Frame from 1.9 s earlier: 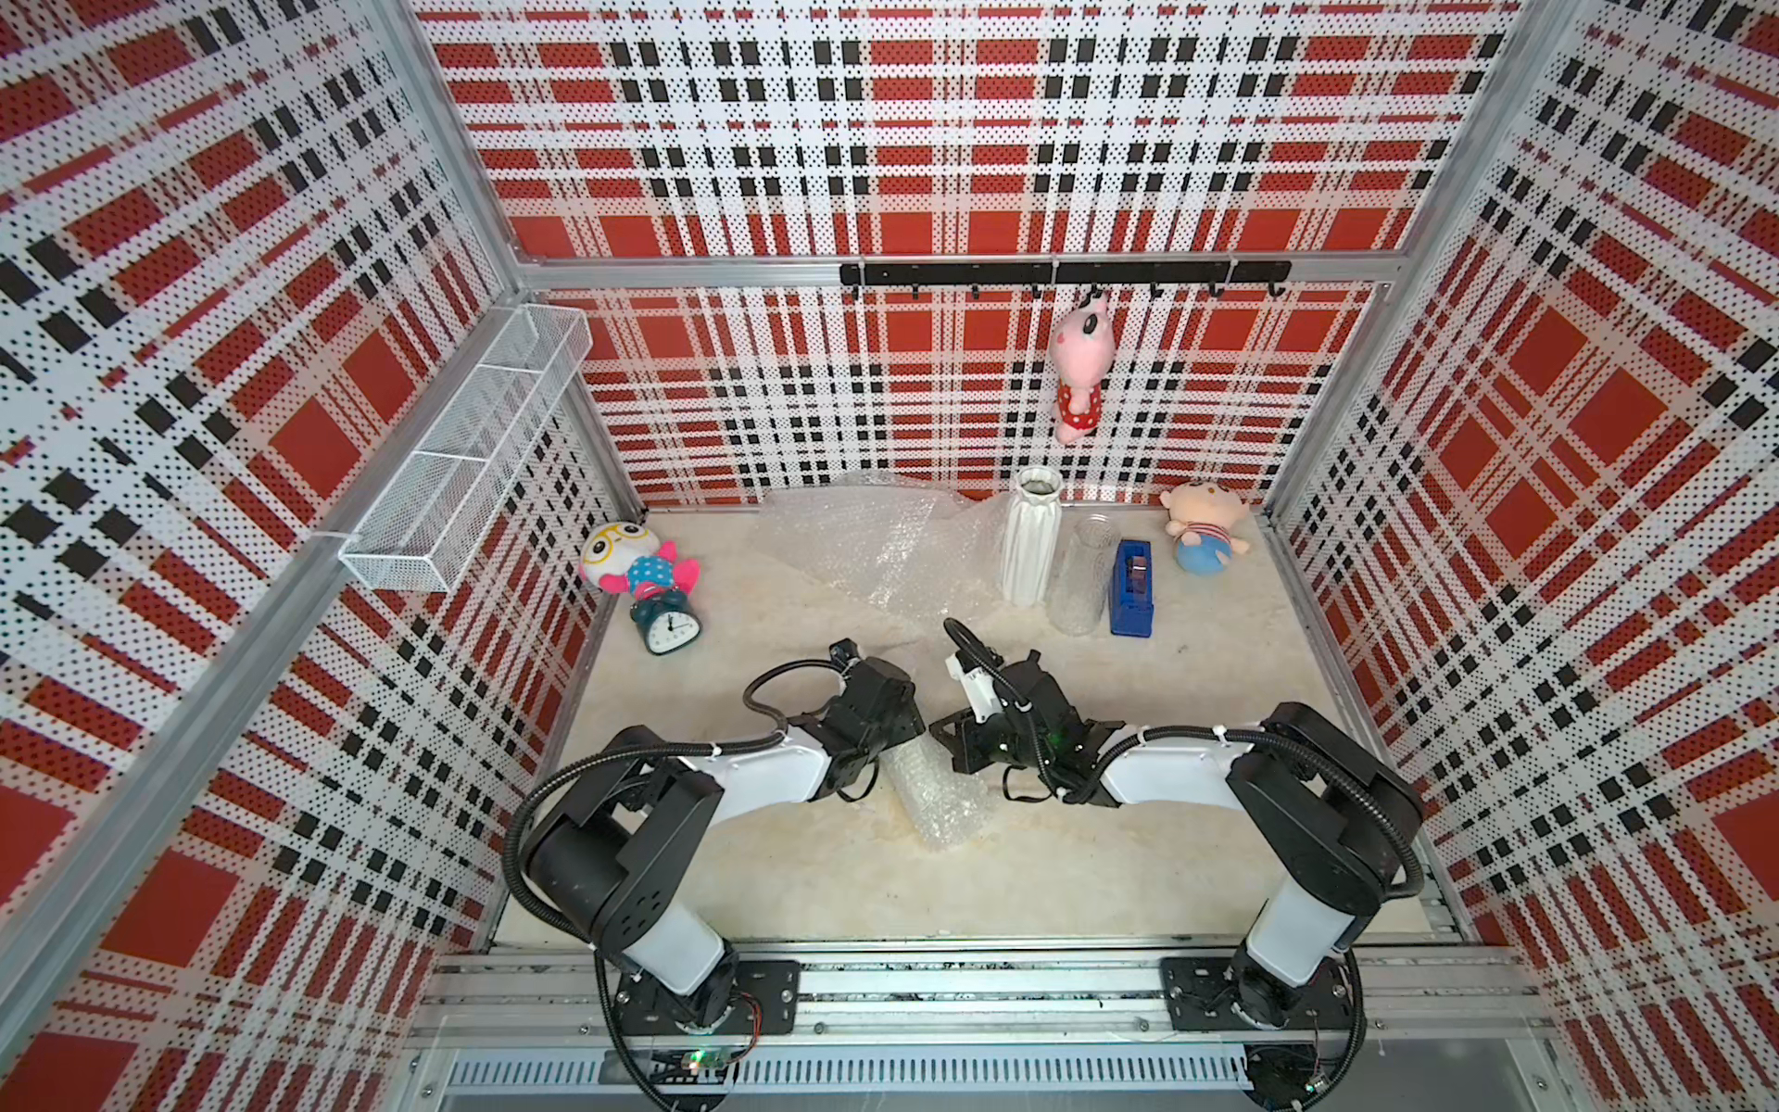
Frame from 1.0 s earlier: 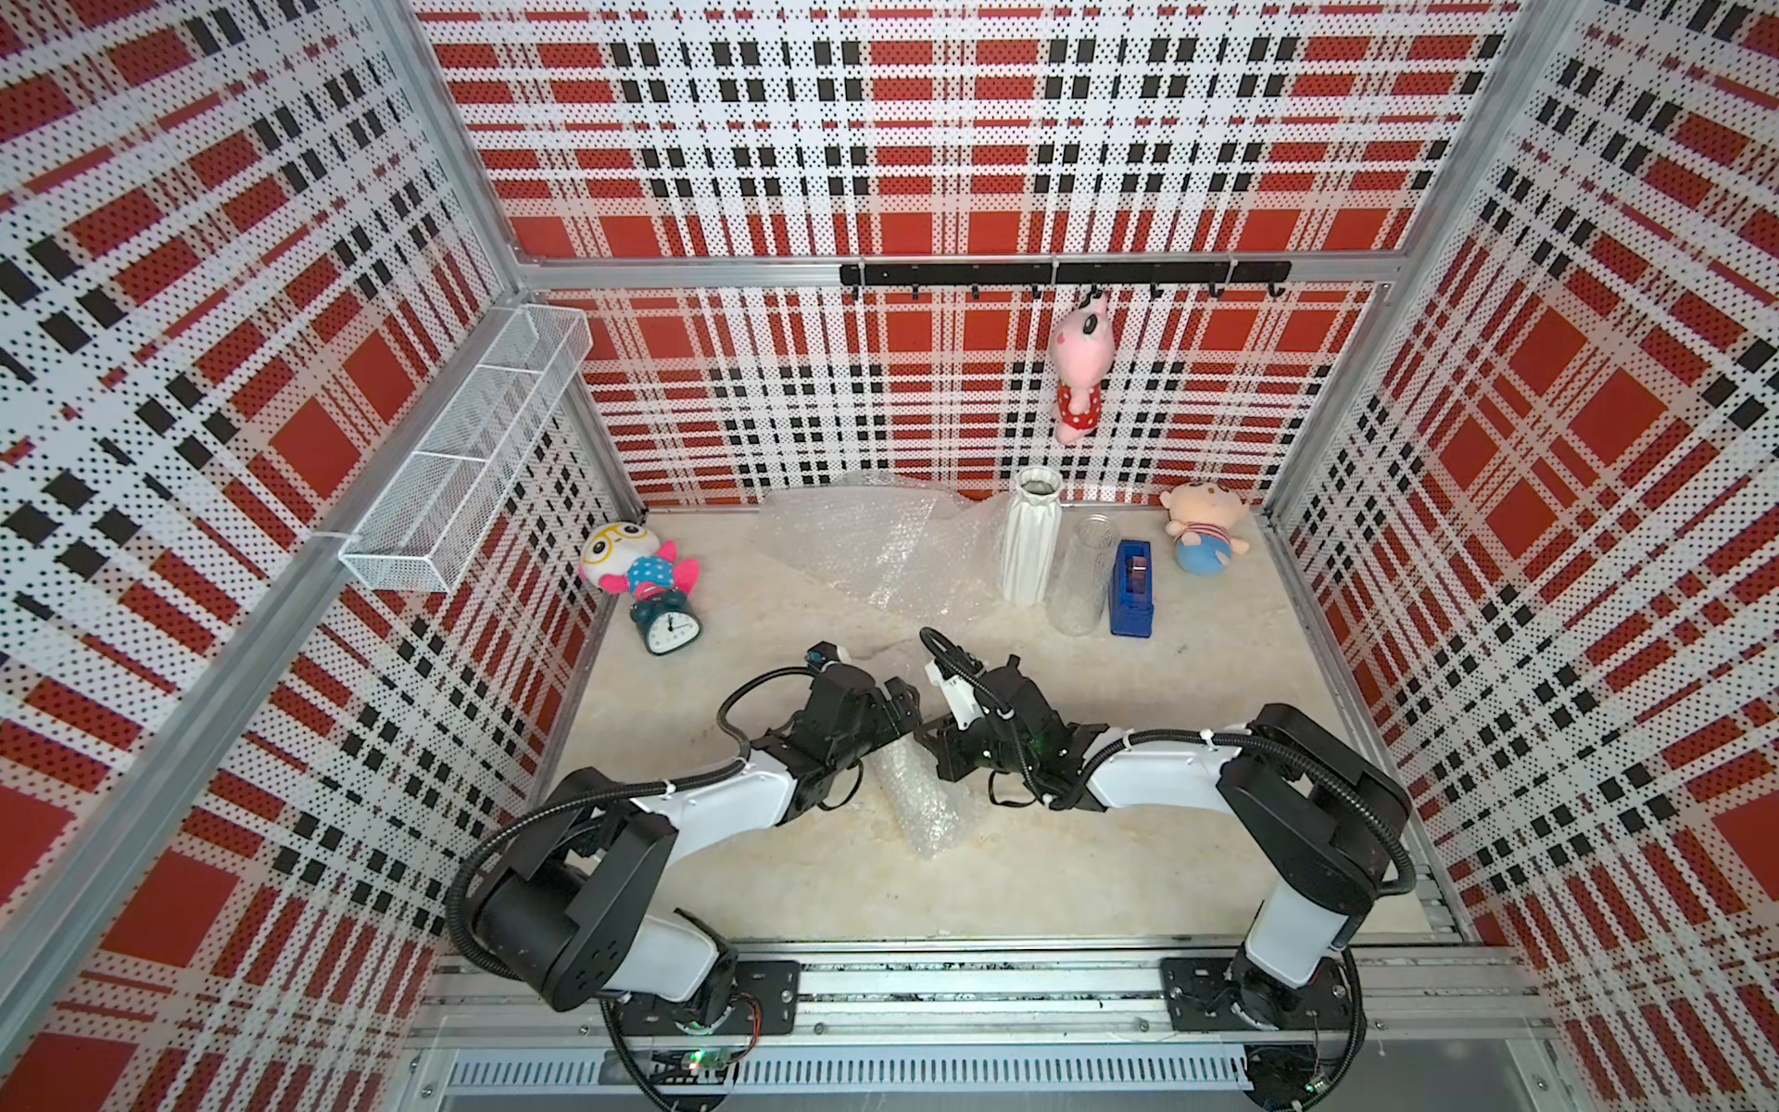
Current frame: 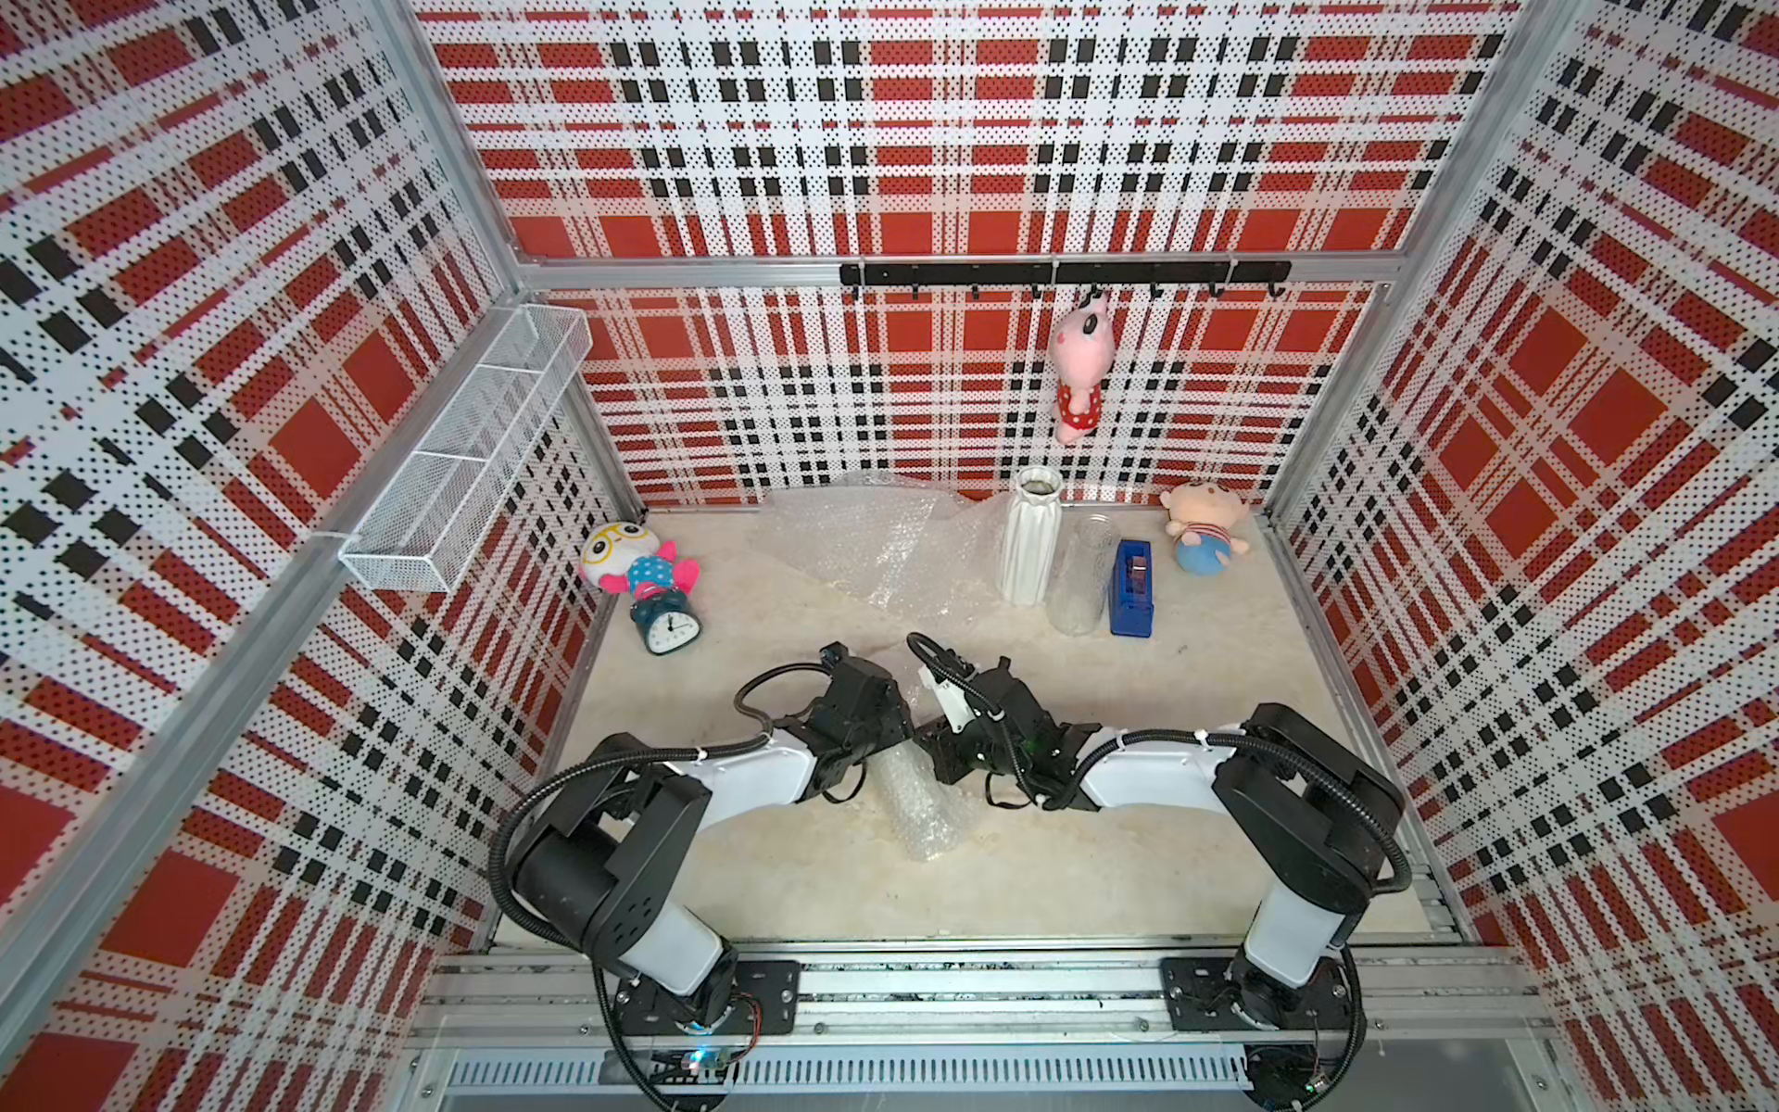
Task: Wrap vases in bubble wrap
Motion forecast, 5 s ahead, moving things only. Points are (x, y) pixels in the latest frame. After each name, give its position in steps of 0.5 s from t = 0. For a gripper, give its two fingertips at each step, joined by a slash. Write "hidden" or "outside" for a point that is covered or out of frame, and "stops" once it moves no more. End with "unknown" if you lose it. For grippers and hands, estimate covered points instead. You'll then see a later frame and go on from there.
robot's right gripper: (912, 737)/(915, 735) (928, 721)/(952, 706) (1102, 612)/(1128, 615) (1152, 585)/(1168, 592) (1145, 585)/(1156, 592) (1139, 587)/(1147, 592) (1137, 588)/(1140, 590) (1135, 585)/(1136, 586) (1143, 580)/(1143, 580) (1150, 623)/(1150, 623) (1127, 650)/(1128, 651)

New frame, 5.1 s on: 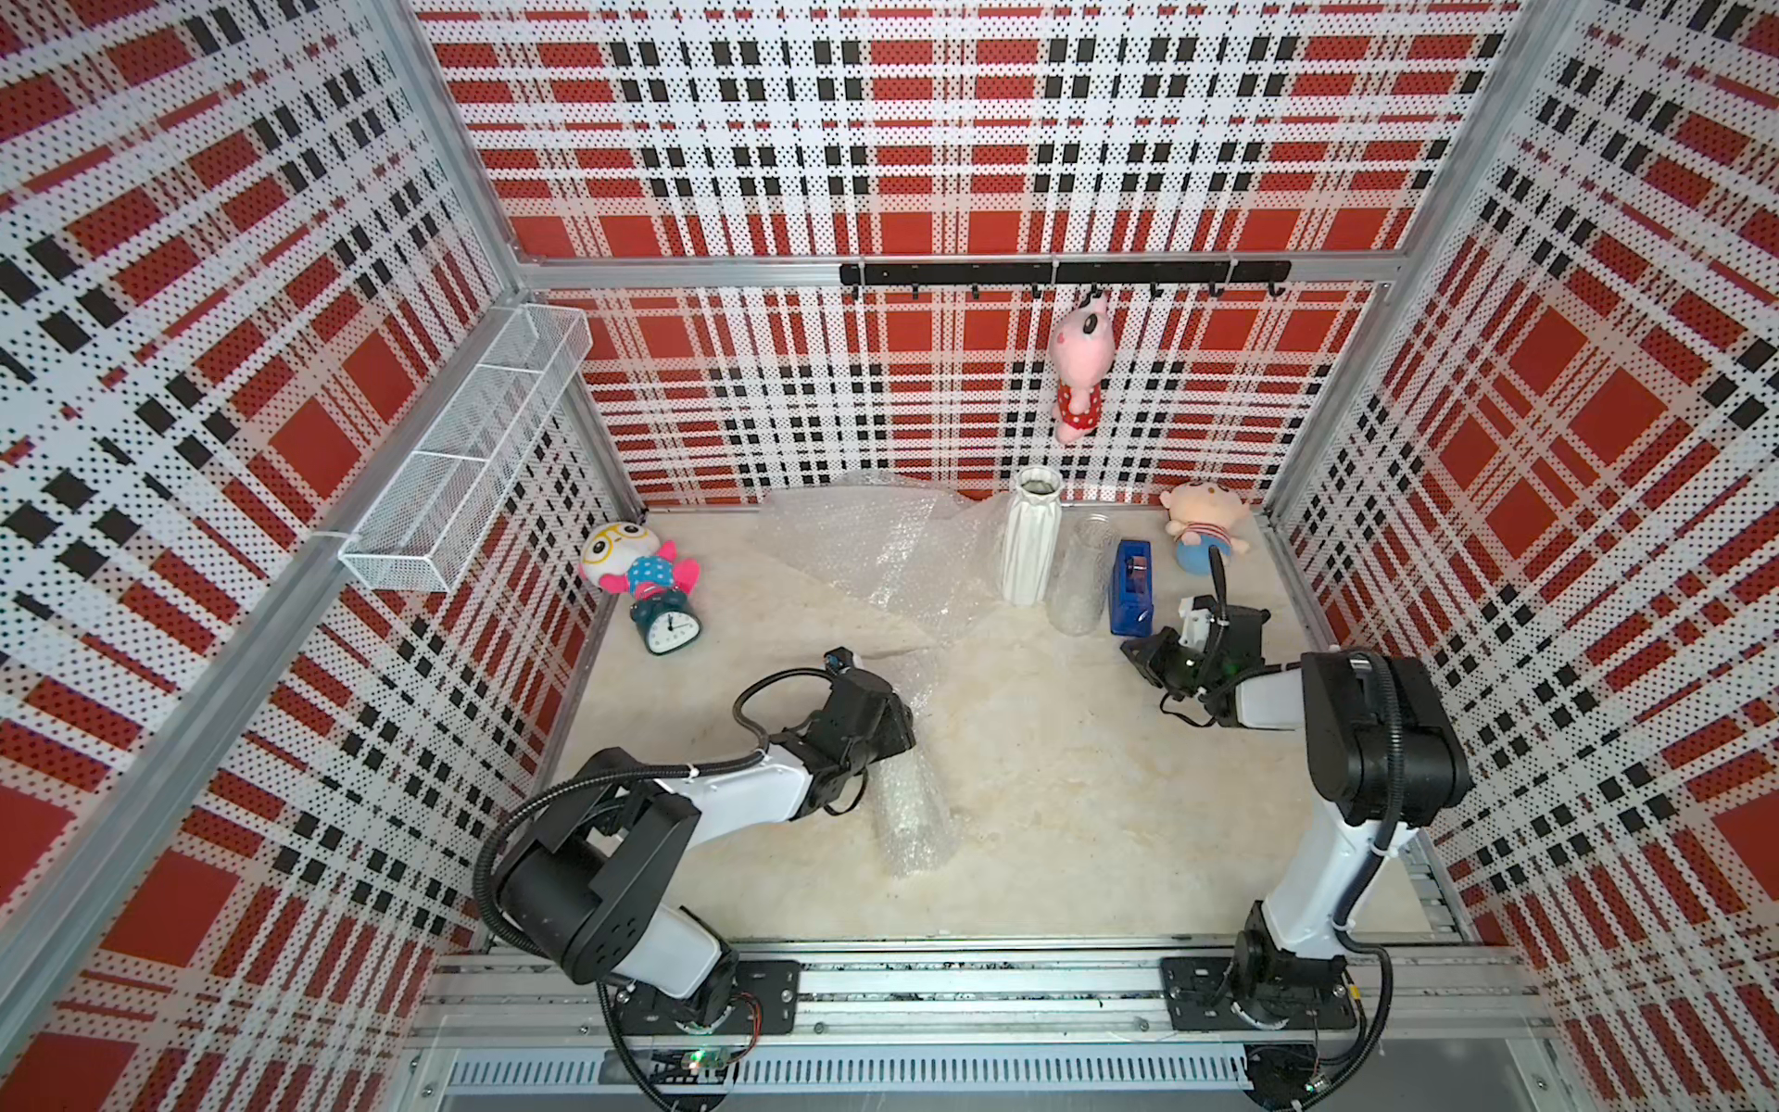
robot's left gripper: (872, 726)/(908, 714) (864, 727)/(900, 713) (857, 727)/(893, 714) (898, 721)/(936, 718) (920, 726)/(957, 728) (923, 727)/(958, 729) (922, 727)/(957, 729) (926, 728)/(960, 731) stops
robot's right gripper: (1122, 647)/(1123, 648) (1102, 648)/(1102, 649) (1091, 655)/(1092, 656) (1021, 702)/(1022, 702) (982, 746)/(983, 745) (968, 773)/(968, 772) (944, 785)/(944, 784) (949, 805)/(949, 804) (951, 798)/(951, 797) stops

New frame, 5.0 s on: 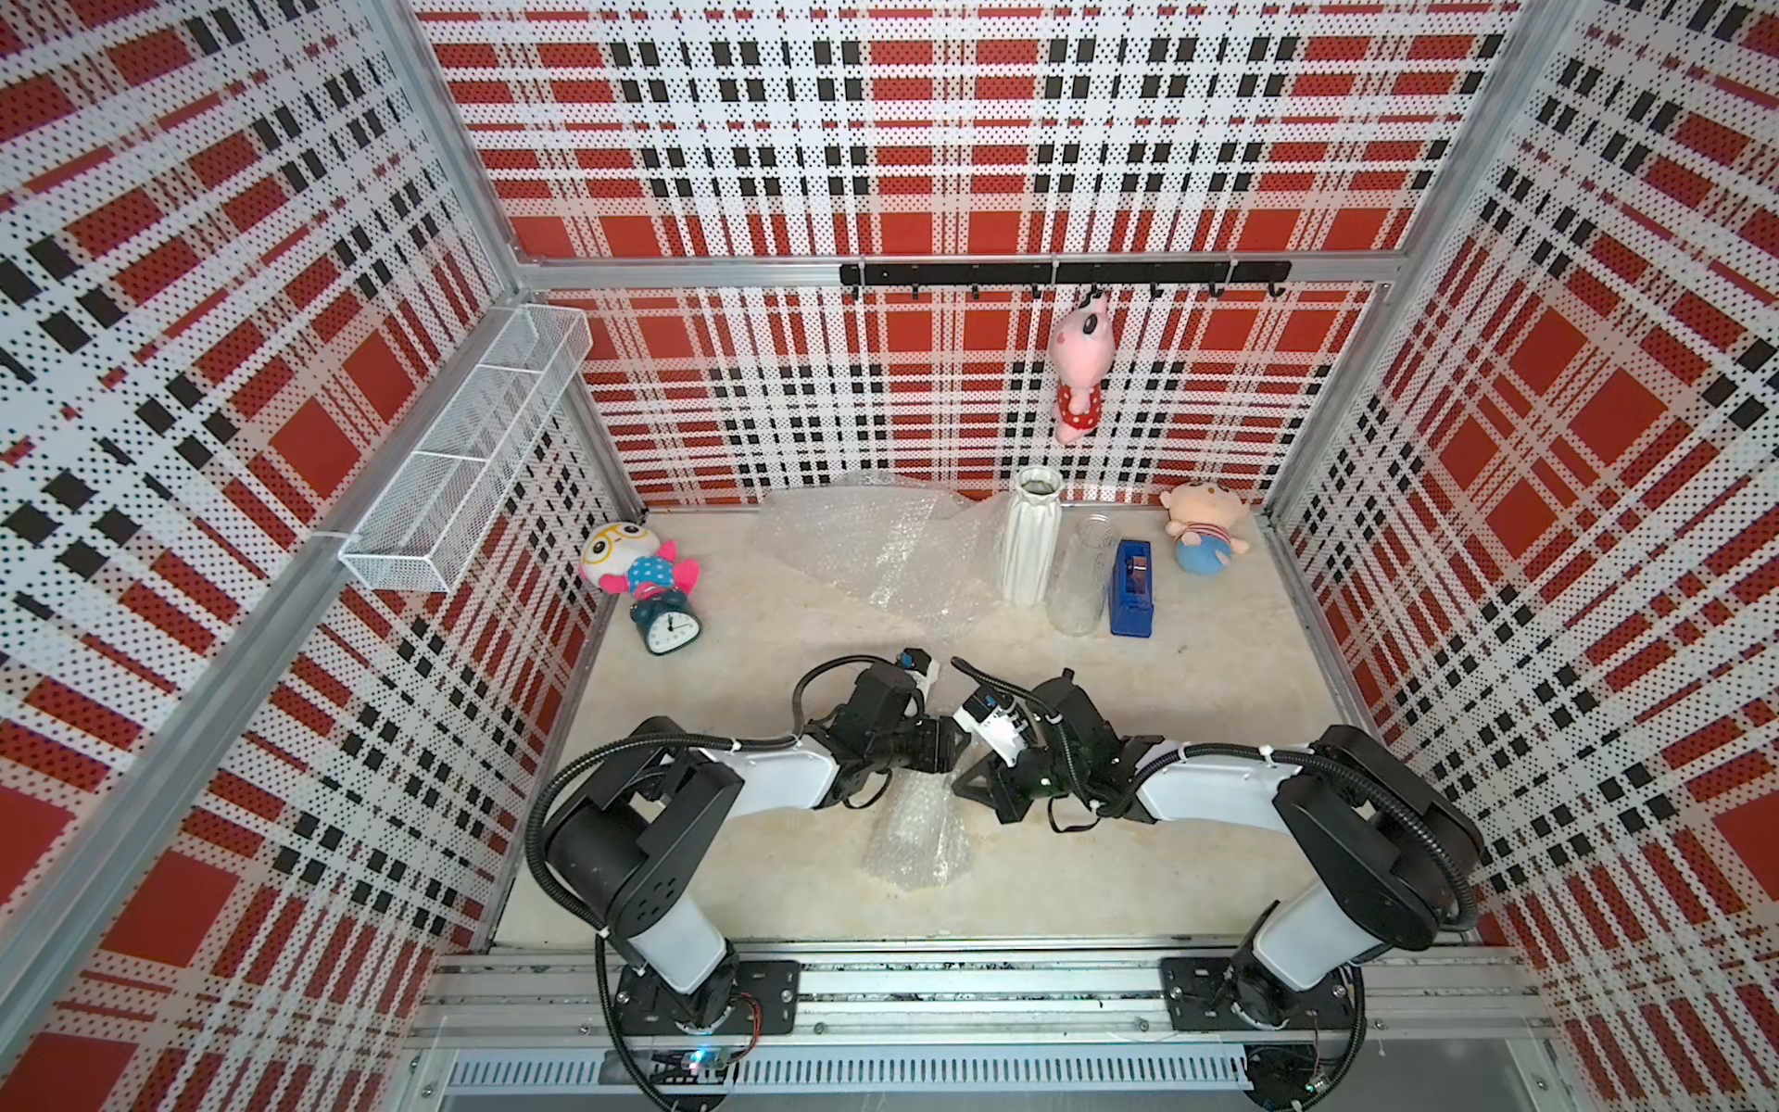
robot's left gripper: (936, 733)/(970, 739) (928, 731)/(963, 734) (901, 726)/(934, 722) (902, 726)/(935, 722) (893, 725)/(925, 718) (887, 723)/(920, 714) stops
robot's right gripper: (955, 789)/(956, 788) (948, 781)/(962, 768) (950, 768)/(967, 754) (934, 783)/(951, 770) (946, 758)/(971, 746) (917, 760)/(943, 753) (912, 770)/(938, 764) (895, 769)/(925, 763) (883, 768)/(921, 760) (886, 762)/(925, 752) (897, 757)/(920, 751)

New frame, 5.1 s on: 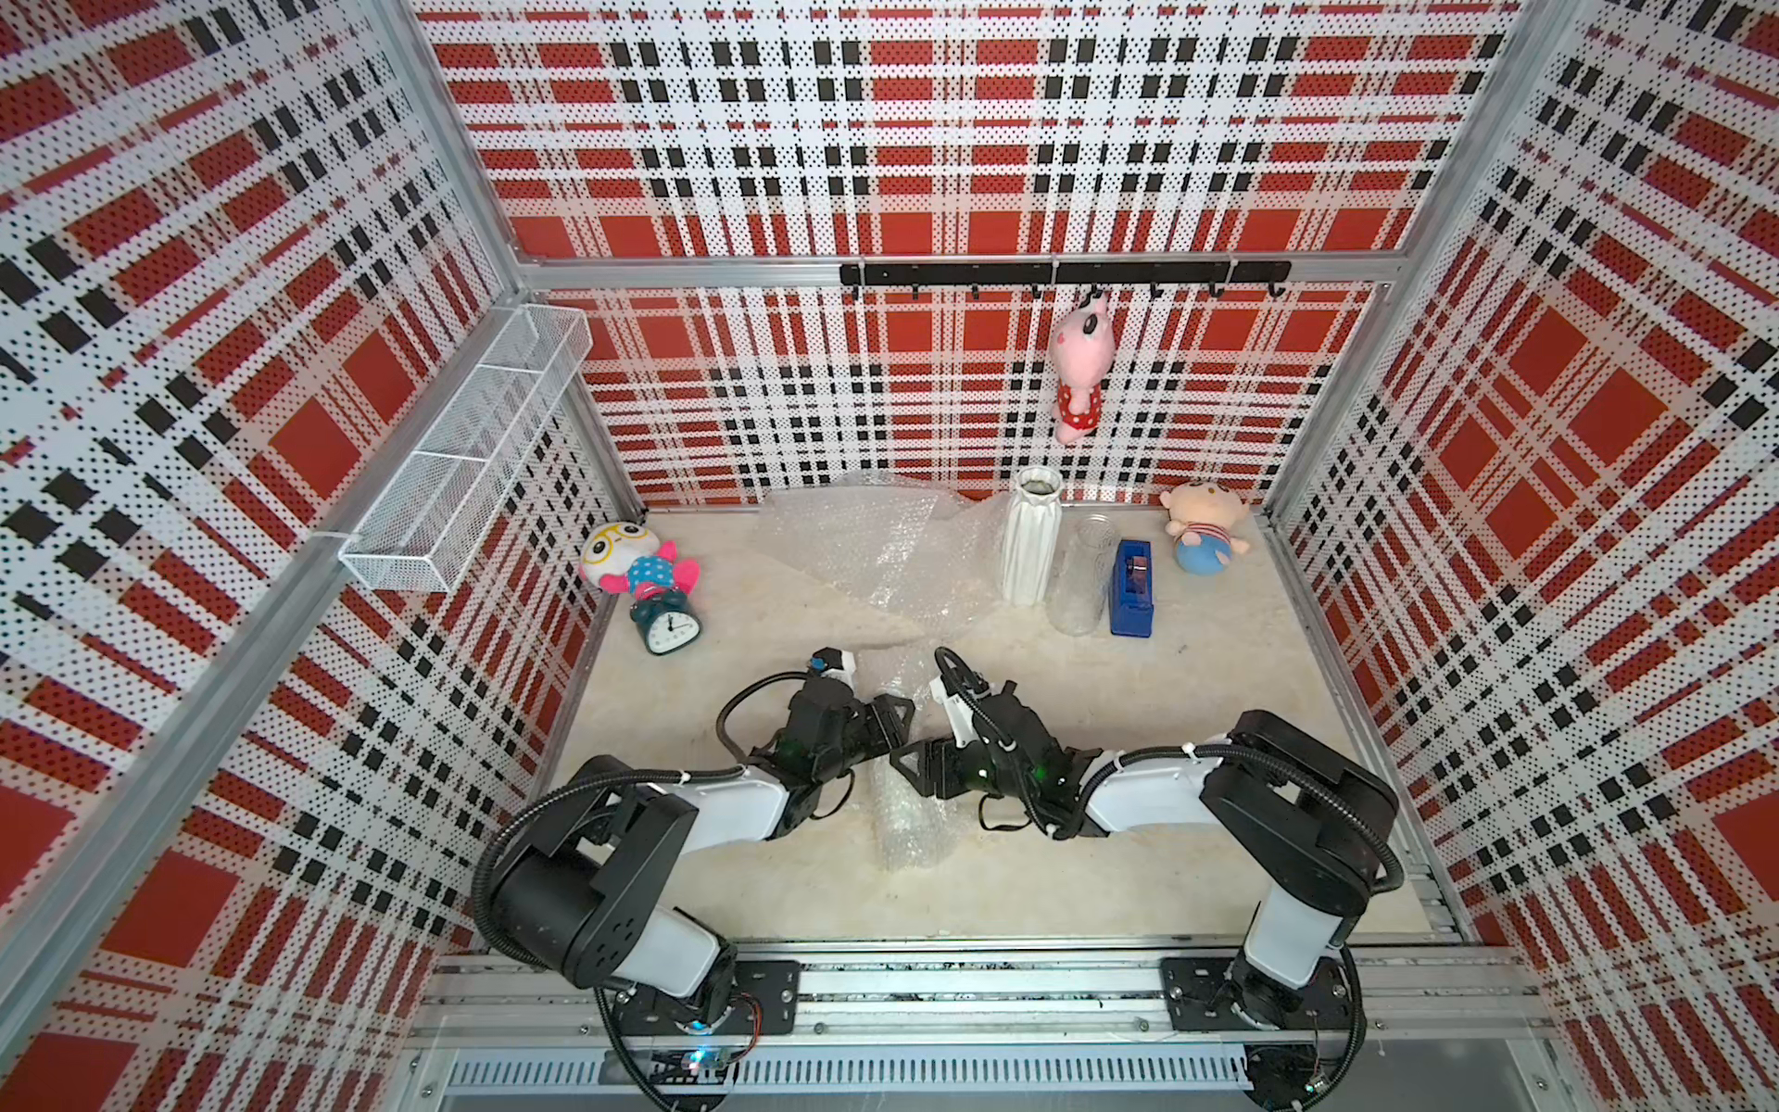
bubble-wrapped vase: (901, 778) (848, 770) (728, 736) (685, 727) (677, 724) (664, 722) stops
bubble wrap sheet: (867, 539) (867, 539) (867, 539) (867, 539) (867, 539) (867, 539) (864, 539) (851, 503) (837, 467) (851, 500) (909, 639)
robot's left gripper: (882, 717)/(913, 706) (803, 718)/(834, 697) (646, 714)/(667, 677) (617, 745)/(641, 686) (605, 682)/(640, 616) (865, 544)/(925, 527) (878, 545)/(928, 538) (870, 542)/(883, 539) (833, 451)/(835, 450) (903, 547)/(905, 547) (970, 743)/(972, 744)
robot's right gripper: (890, 760)/(919, 753) (938, 726)/(982, 714) (1020, 692)/(1073, 683) (1043, 691)/(1099, 688) (1042, 678)/(1098, 676) (1076, 666)/(1132, 668) (1082, 685)/(1137, 687) (1075, 691)/(1128, 695) stops

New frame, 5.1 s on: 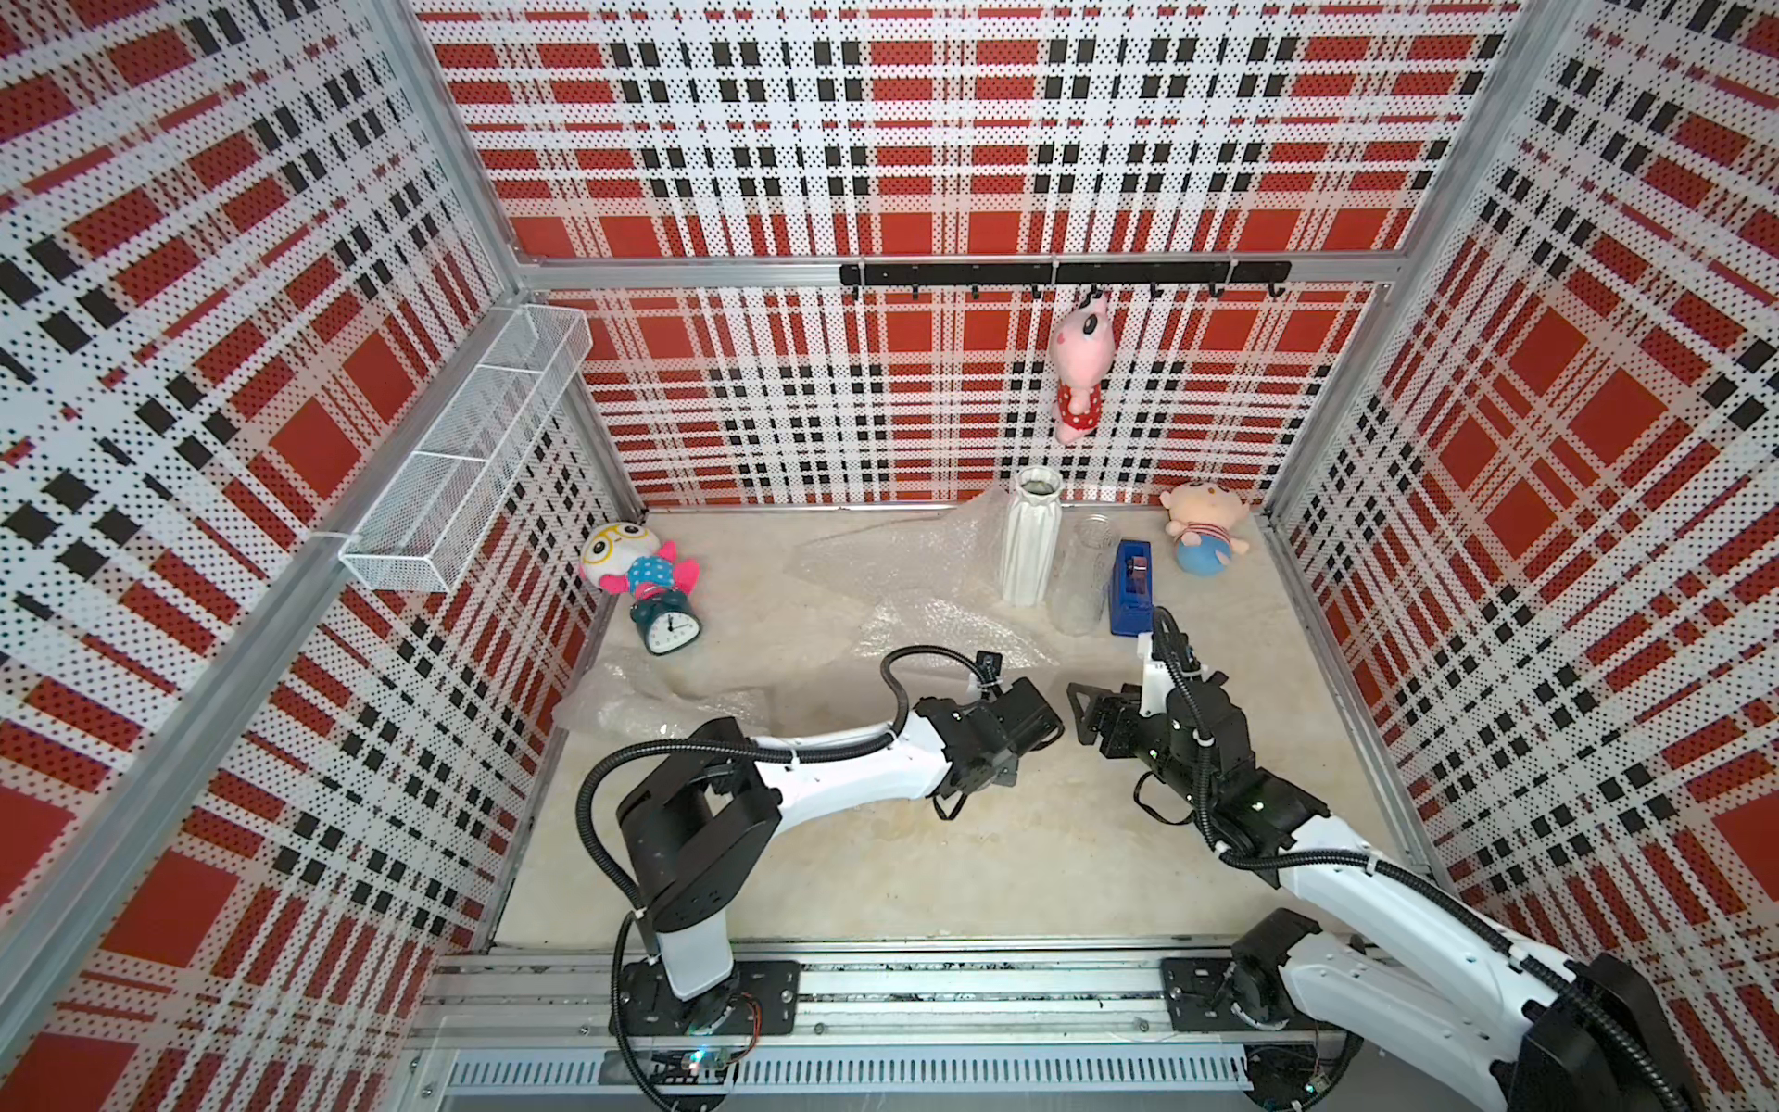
bubble wrap sheet: (920, 667) (955, 655) (970, 674) (965, 693) (970, 690) (981, 678) (978, 714) (974, 750) (966, 763) (957, 762) (945, 759)
robot's left gripper: (979, 740)/(981, 741) (981, 687)/(986, 688) (1015, 745)/(1052, 759) (838, 657)/(908, 642) (822, 688)/(879, 666) (894, 695)/(943, 689) (845, 737)/(905, 722) (897, 697)/(955, 691) (888, 732)/(937, 721) (839, 701)/(886, 680) (864, 666)/(906, 648)
robot's right gripper: (1073, 686)/(1124, 688) (1079, 684)/(1132, 687) (1099, 682)/(1153, 691) (1066, 709)/(1115, 716) (1019, 727)/(1057, 731) (1019, 698)/(1056, 700) (1044, 715)/(1089, 715) (1059, 750)/(1107, 754) (1029, 738)/(1066, 740) (1015, 720)/(1053, 718) (1019, 702)/(1059, 699)

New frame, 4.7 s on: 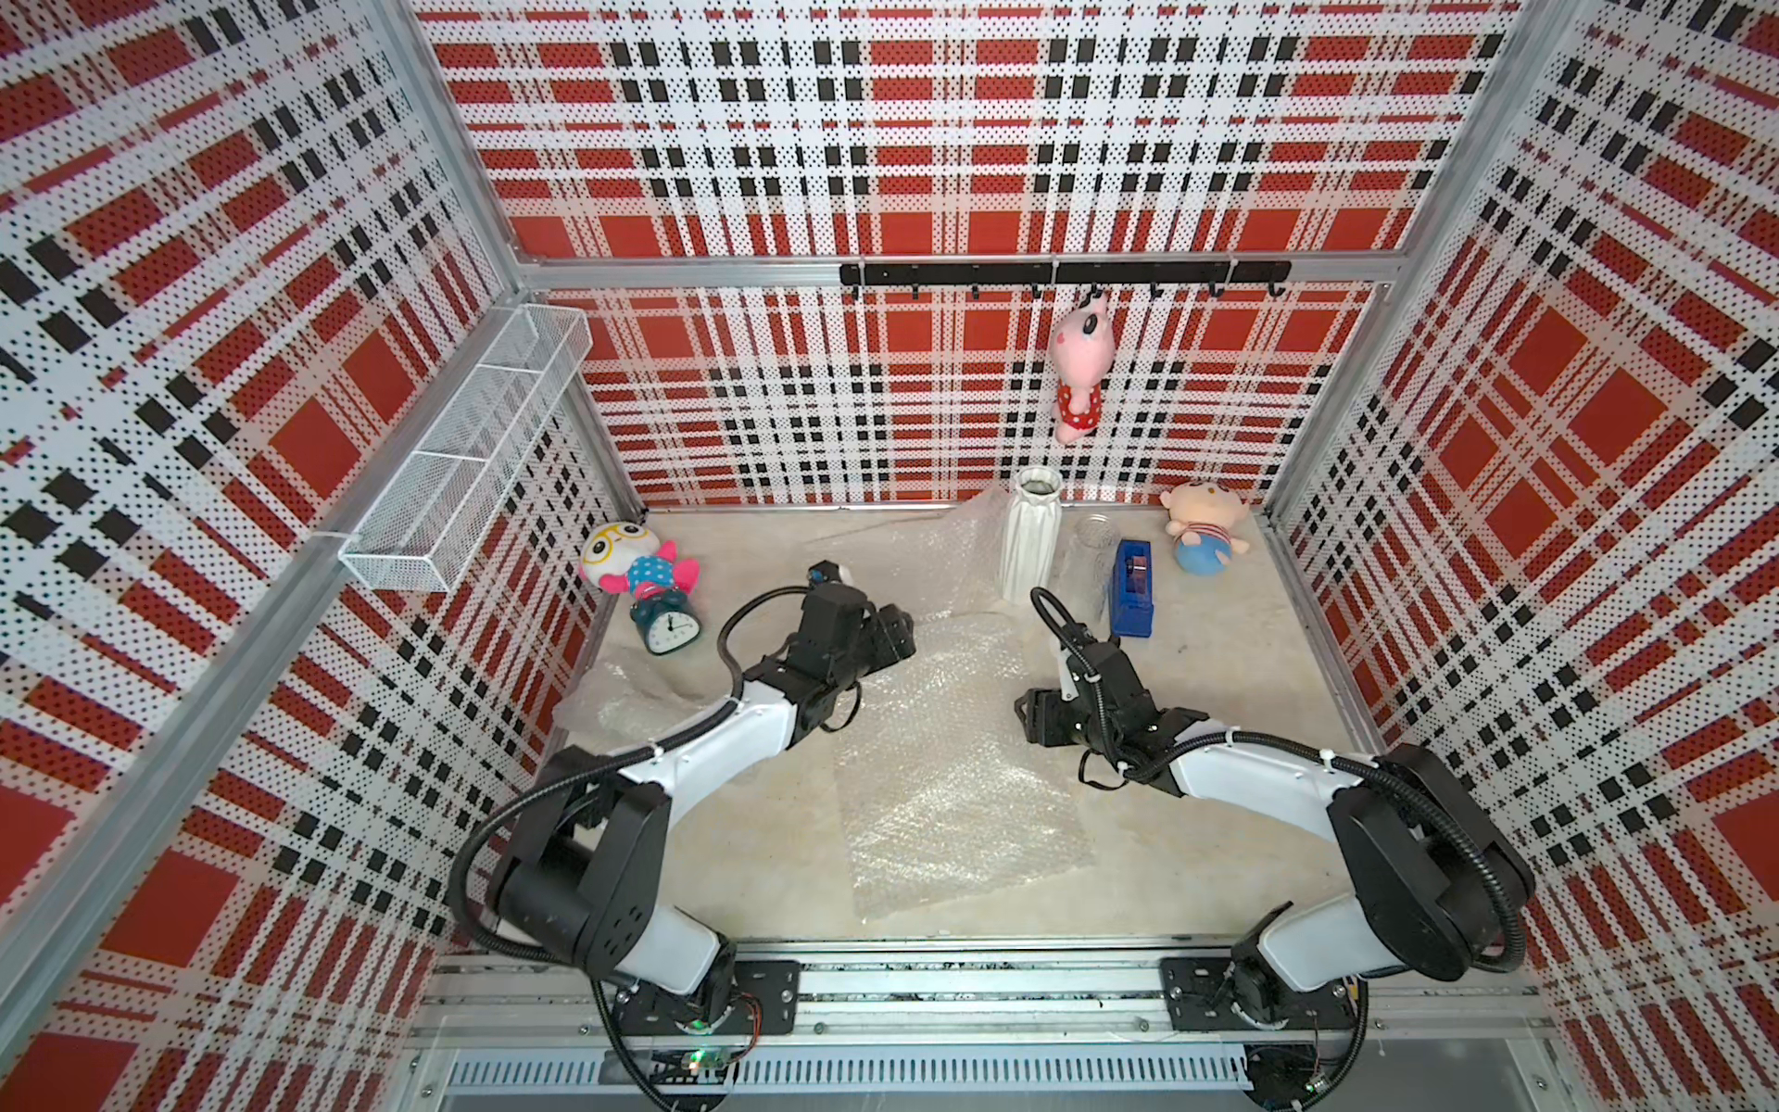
clear glass vase: (1081, 573) (1081, 573) (1081, 573) (1081, 573) (1081, 573) (1081, 573) (1079, 573) (1093, 596) (1049, 671) (970, 750) (909, 789)
robot's left gripper: (864, 637)/(909, 619) (855, 667)/(897, 650) (842, 646)/(890, 627) (807, 681)/(862, 658) (803, 682)/(857, 659) (803, 682)/(858, 659) (803, 683)/(858, 660) (803, 684)/(857, 661) (784, 699)/(838, 671) (697, 717)/(748, 673) (685, 720)/(733, 673)
robot's right gripper: (1018, 705)/(1057, 702) (1020, 702)/(1059, 699) (1074, 606)/(1122, 602) (1082, 579)/(1144, 562) (1065, 566)/(1122, 547) (1063, 557)/(1110, 542) (1060, 538)/(1106, 525) (1072, 556)/(1114, 544) (1030, 612)/(1073, 583) (955, 744)/(982, 696) (900, 779)/(913, 727)

